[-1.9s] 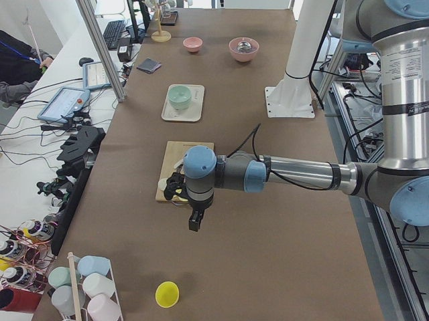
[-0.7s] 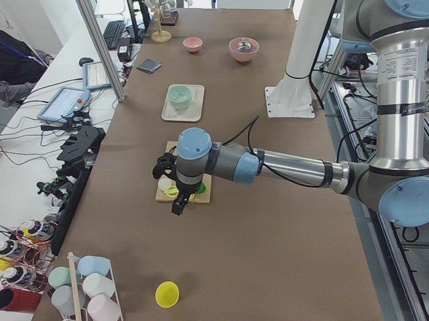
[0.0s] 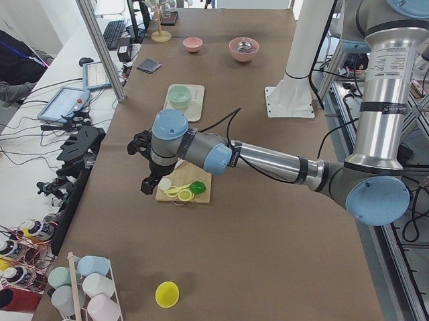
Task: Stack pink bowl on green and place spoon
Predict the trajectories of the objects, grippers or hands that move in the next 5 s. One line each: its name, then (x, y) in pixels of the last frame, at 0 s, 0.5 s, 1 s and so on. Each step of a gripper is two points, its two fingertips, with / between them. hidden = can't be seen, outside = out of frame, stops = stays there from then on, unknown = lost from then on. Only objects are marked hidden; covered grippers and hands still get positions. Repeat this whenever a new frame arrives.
small pink bowl: (192, 45) (192, 45) (192, 45) (192, 45) (190, 45) (187, 45) (184, 45) (178, 60) (175, 74) (176, 84) (177, 92)
robot's right gripper: (207, 10)/(203, 3) (197, 30)/(195, 24) (193, 43)/(192, 36) (194, 43)/(194, 37) (195, 42)/(195, 38) (193, 39)/(193, 39) (184, 39)/(184, 39) (178, 56)/(178, 56) (178, 68)/(178, 68) (179, 81)/(179, 81) (181, 85)/(182, 85)

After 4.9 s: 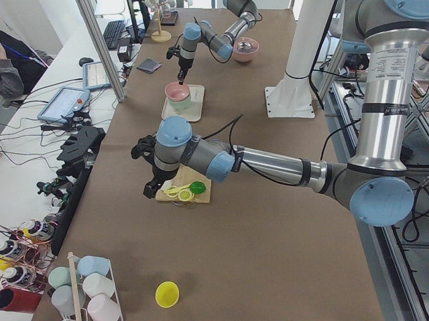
white spoon: hidden hidden hidden (187, 157) (187, 157) (187, 157) (187, 157) (187, 158) (187, 158) (187, 156) (180, 133)
robot's left gripper: (152, 195)/(169, 177) (153, 195)/(169, 177) (152, 195)/(169, 177) (156, 186)/(168, 167) (163, 170)/(164, 152) (170, 163)/(166, 148) (183, 164)/(177, 150) (183, 167)/(178, 154) (180, 164)/(178, 161) (179, 162)/(178, 159) (176, 143)/(174, 140)
robot's right gripper: (181, 84)/(181, 84) (183, 86)/(183, 85) (182, 86)/(183, 85) (177, 76)/(181, 69) (181, 50)/(182, 42) (190, 22)/(189, 16) (201, 2)/outside (205, 1)/outside stops

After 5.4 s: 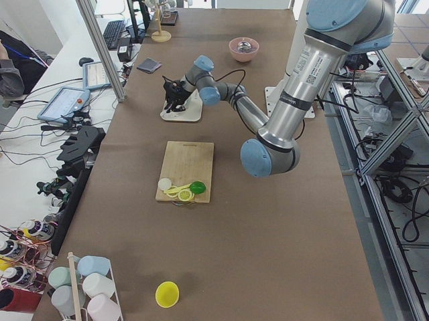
white spoon: (173, 110) (169, 94) (173, 92) (175, 93) stops
robot's left gripper: (168, 114)/(166, 111) (164, 97)/(162, 94) (168, 93)/(167, 91) (171, 94)/(170, 92) (174, 94)/(172, 92) (174, 94)/(172, 91) (182, 97)/(175, 85) (186, 111)/(185, 99) (174, 146)/(180, 135) (166, 194)/(179, 177) (192, 233)/(201, 210)

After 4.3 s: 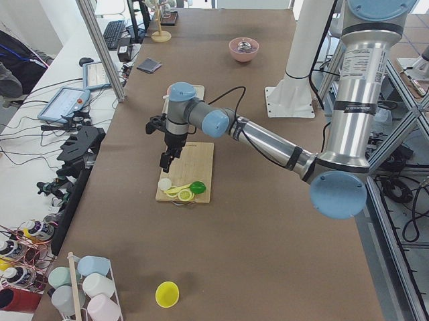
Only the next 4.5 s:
robot's left gripper: (166, 172)/(177, 158) (181, 220)/(193, 200) (199, 240)/(206, 215) (205, 243)/(210, 218) (209, 240)/(210, 214) (212, 237)/(214, 211) stops
robot's right gripper: (208, 2)/outside (207, 2)/outside (207, 2)/outside (207, 2)/outside (207, 3)/outside (209, 6)/outside (210, 7)/(210, 1) (212, 8)/(211, 3) (214, 10)/(214, 4) (216, 11)/(216, 6)

